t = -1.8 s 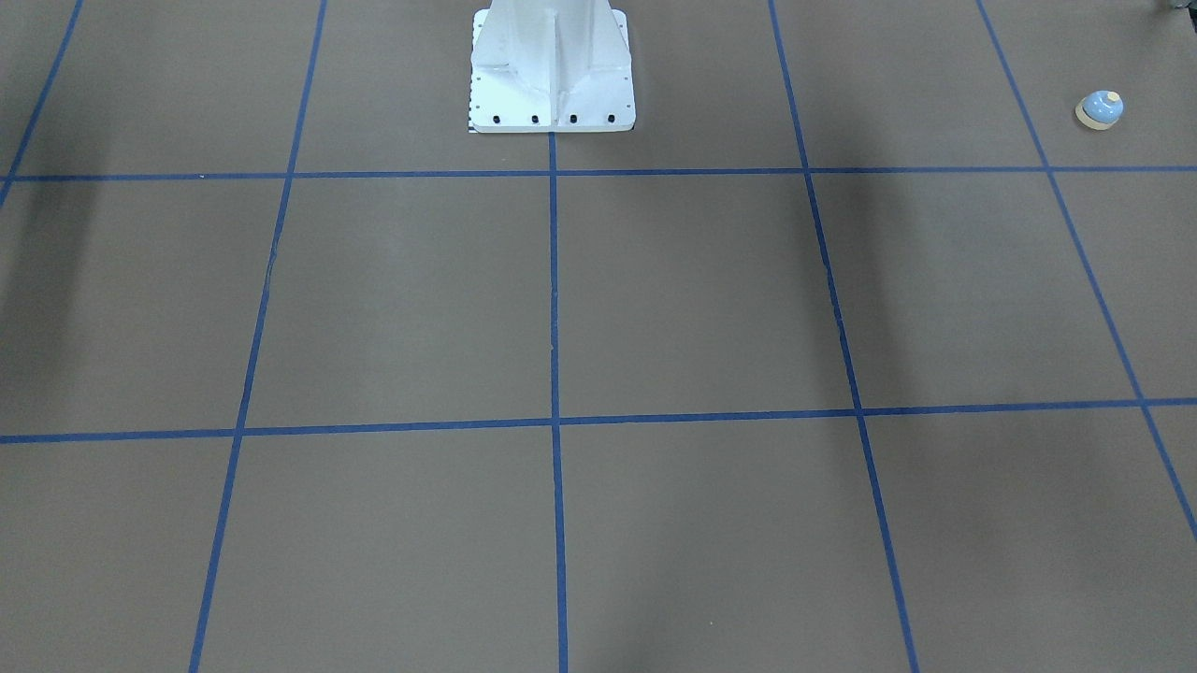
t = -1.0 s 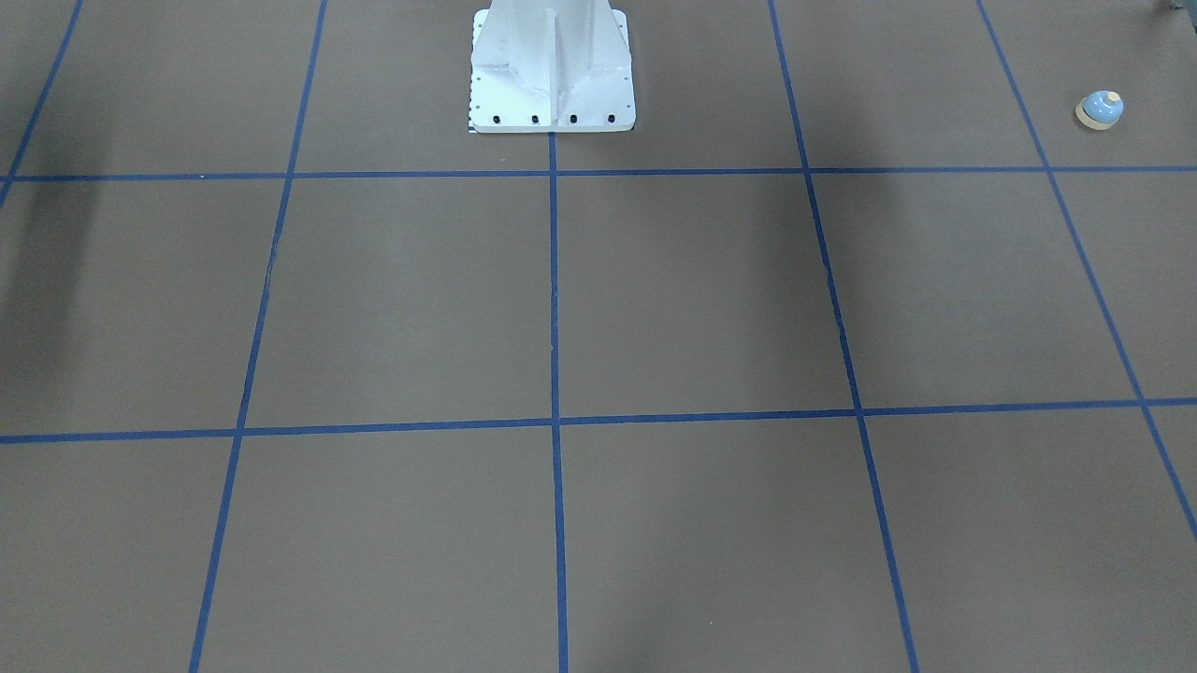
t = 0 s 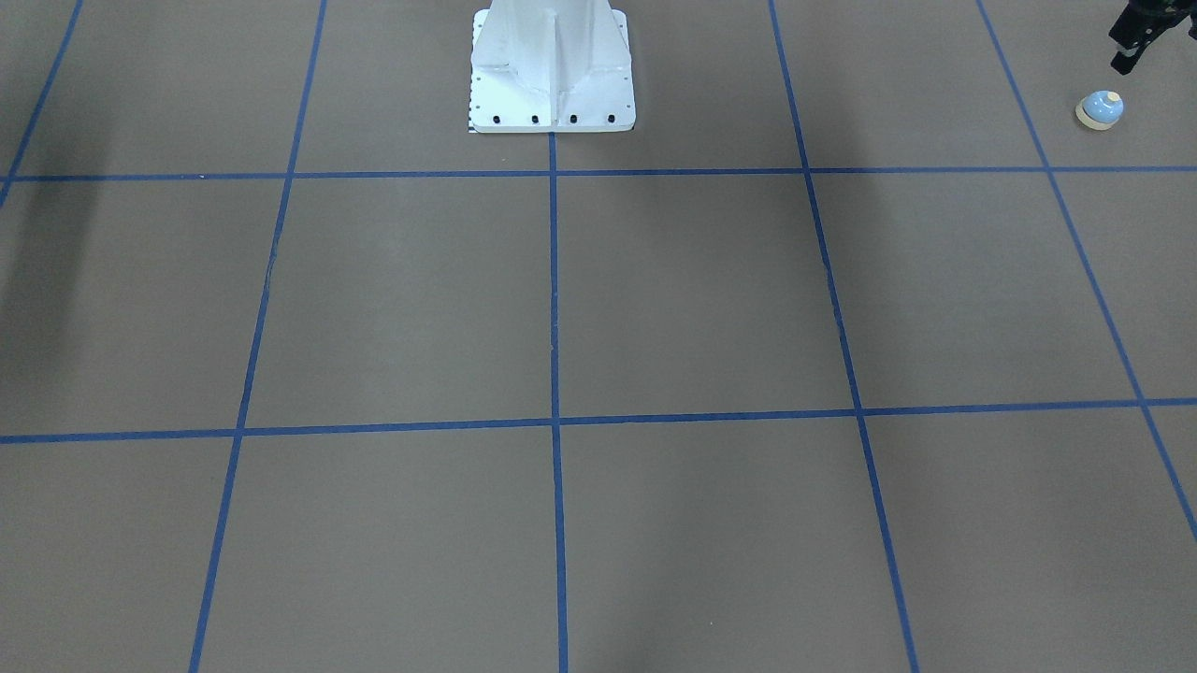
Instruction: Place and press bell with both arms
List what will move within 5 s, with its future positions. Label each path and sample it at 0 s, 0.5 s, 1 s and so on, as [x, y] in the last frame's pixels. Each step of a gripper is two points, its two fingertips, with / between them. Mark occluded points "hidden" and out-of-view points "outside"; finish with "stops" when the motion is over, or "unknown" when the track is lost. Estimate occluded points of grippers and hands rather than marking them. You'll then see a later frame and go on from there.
robot's left gripper: [1190, 42]/[1119, 71] [1134, 47]/[1079, 92] [1077, 46]/[1047, 105] [1111, 37]/[1108, 99] [1109, 54]/[1121, 110] [1096, 71]/[1112, 121] [1105, 91]/[1121, 138] stops

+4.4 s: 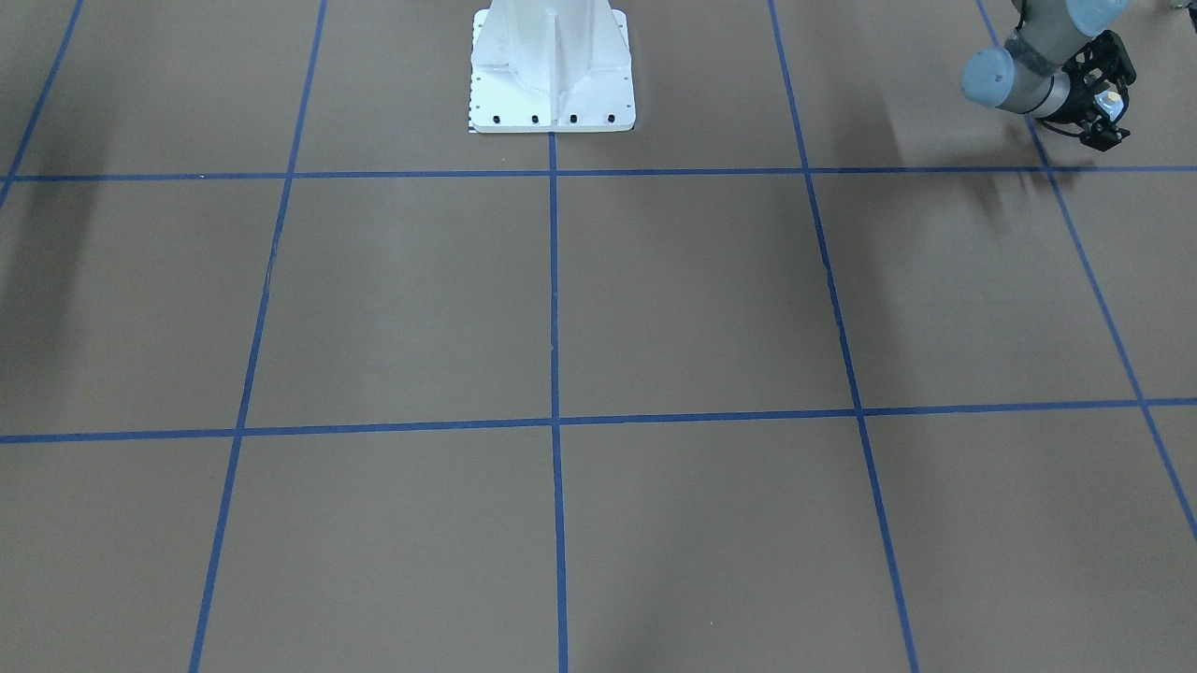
small blue bell: [1100, 110] [1100, 110] [1100, 110] [1103, 108] [1108, 105] [1129, 69] [1155, 24] [1118, 74] [1068, 147] [1002, 237] [926, 341]
robot's left gripper: [1104, 92]/[1122, 136] [1104, 90]/[1122, 133] [1101, 89]/[1119, 131] [1100, 90]/[1118, 131] [1104, 92]/[1115, 121] [1149, 64]/[1159, 94] [1159, 9]/[1165, 44] [1128, 9]/[1123, 49] [1072, 107]/[1061, 147] [1046, 205]/[1017, 245] [957, 338]/[910, 363]

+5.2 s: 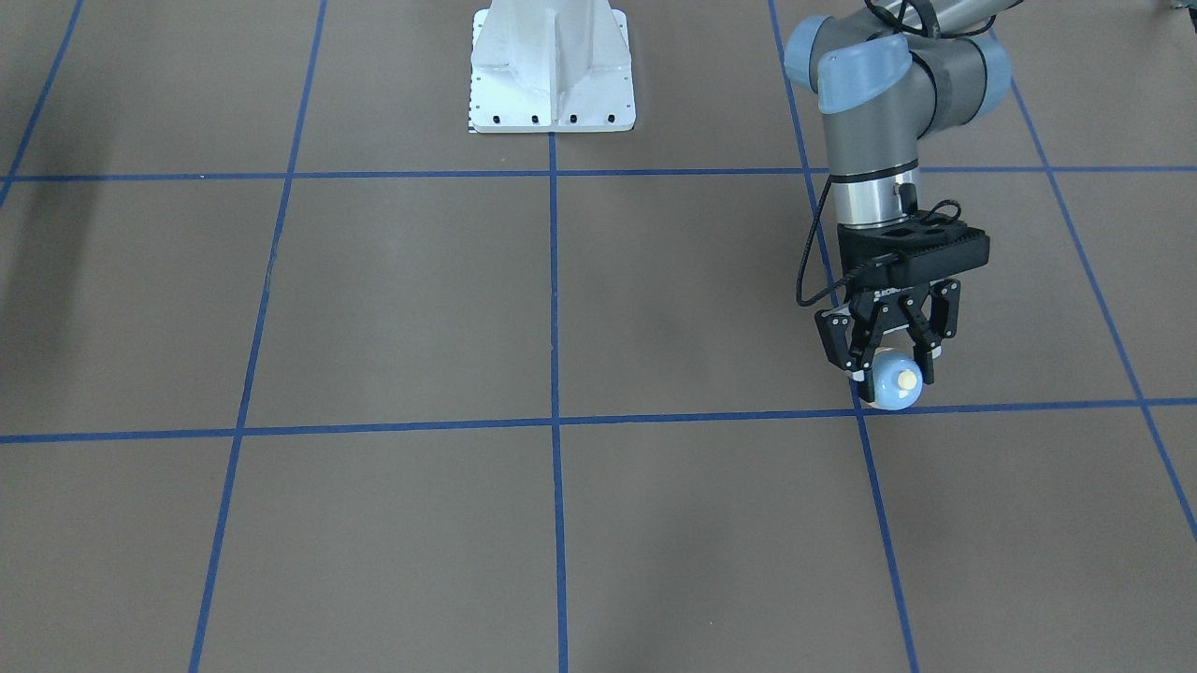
small blue bell: [894, 381] [760, 387] [629, 393] [587, 391] [544, 389] [538, 396] [543, 405] stops
robot's left gripper: [922, 385]/[870, 401] [796, 442]/[742, 436] [649, 408]/[599, 393] [551, 393]/[504, 379] [553, 402]/[507, 389] [556, 409]/[510, 398] [561, 421]/[515, 410] [567, 425]/[520, 414] [572, 418]/[504, 402] [603, 467]/[527, 447] [728, 521]/[648, 503]

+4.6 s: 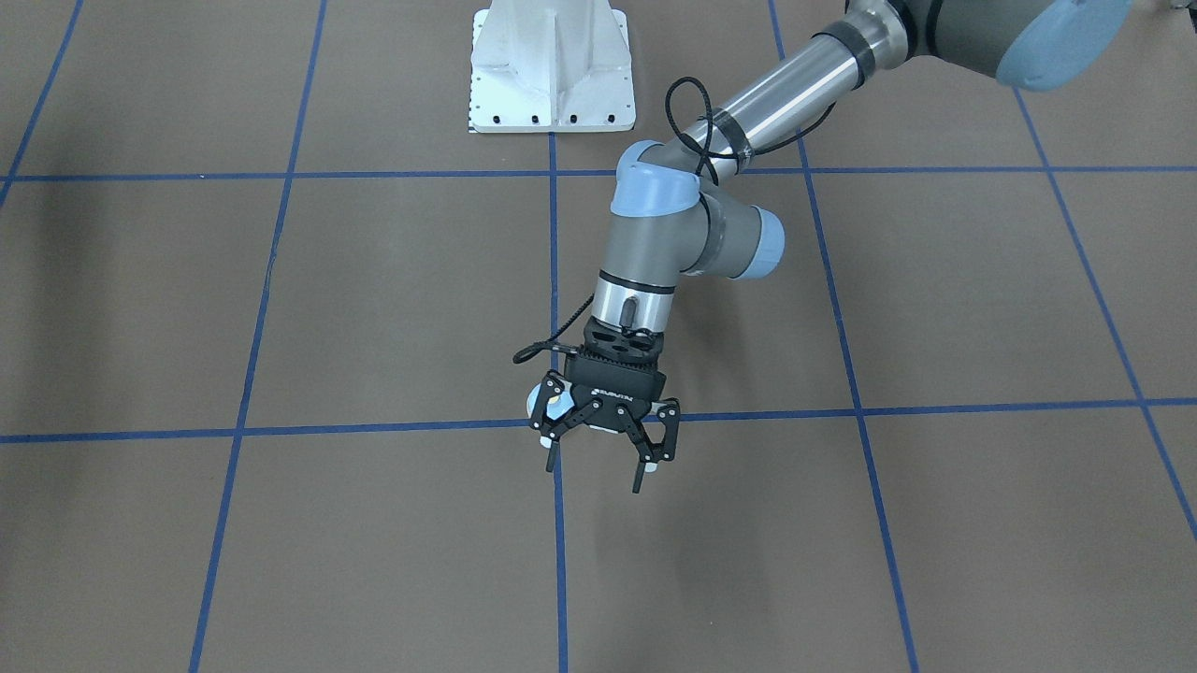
robot's left gripper: [630, 488]/[552, 468] [776, 526]/[696, 507] [938, 512]/[855, 490] [1069, 449]/[986, 425] [1100, 425]/[1017, 401] stops
robot's right gripper: outside [75, 308]/outside [318, 315]/[265, 309] [437, 324]/[437, 324] [519, 364]/[519, 364] [549, 389]/[549, 389] [546, 398]/[546, 398] stops

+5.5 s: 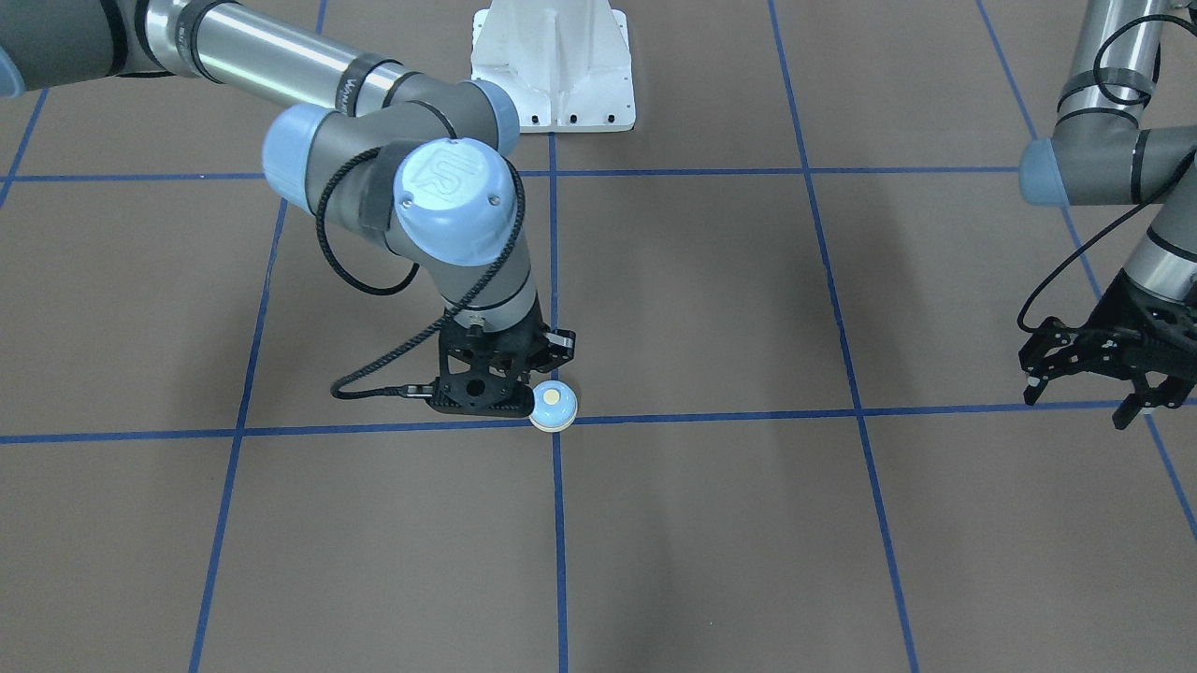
robot's left gripper: [1113, 424]/[1030, 401] [1192, 409]/[1104, 385] outside outside outside outside stops
robot's right gripper: [522, 377]/[518, 377] [357, 363]/[291, 365] [76, 349]/outside outside outside outside outside stops

